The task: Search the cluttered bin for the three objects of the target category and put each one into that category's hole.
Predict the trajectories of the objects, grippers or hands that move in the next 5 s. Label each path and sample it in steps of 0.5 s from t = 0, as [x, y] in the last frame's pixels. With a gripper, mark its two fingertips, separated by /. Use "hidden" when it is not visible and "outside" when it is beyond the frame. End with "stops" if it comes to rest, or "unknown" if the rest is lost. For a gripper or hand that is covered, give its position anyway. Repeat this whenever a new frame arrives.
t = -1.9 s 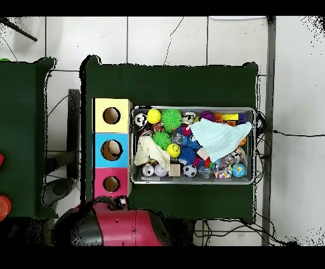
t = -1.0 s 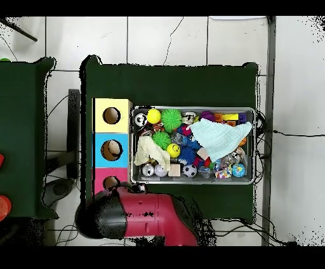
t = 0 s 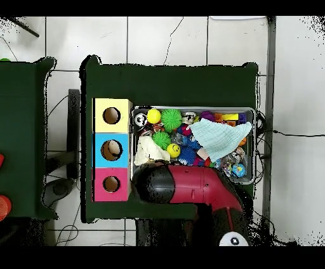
robot gripper: [158, 173]/[179, 175] [161, 167]/[183, 169] [168, 162]/[189, 164] [178, 160]/[200, 162] [191, 162]/[212, 164] [206, 165]/[227, 167] [218, 171]/[238, 173] [219, 175]/[240, 177] [217, 174]/[236, 176] [214, 174]/[233, 176] [214, 173]/[232, 175]

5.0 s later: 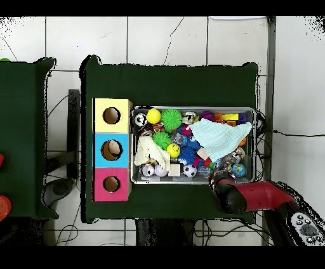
multicolored patterned cube: [223, 172] [223, 172] [223, 172] [223, 172] [223, 172] [223, 172] [223, 172] [223, 172] [225, 174] [231, 173] [226, 164]
robot gripper: [214, 173]/[232, 175] [214, 173]/[232, 175] [213, 173]/[232, 175] [214, 173]/[232, 175] [214, 173]/[232, 175] [215, 174]/[232, 176] [215, 174]/[231, 176] [216, 174]/[231, 176] [217, 175]/[233, 177] [223, 174]/[239, 176] [218, 165]/[235, 168]

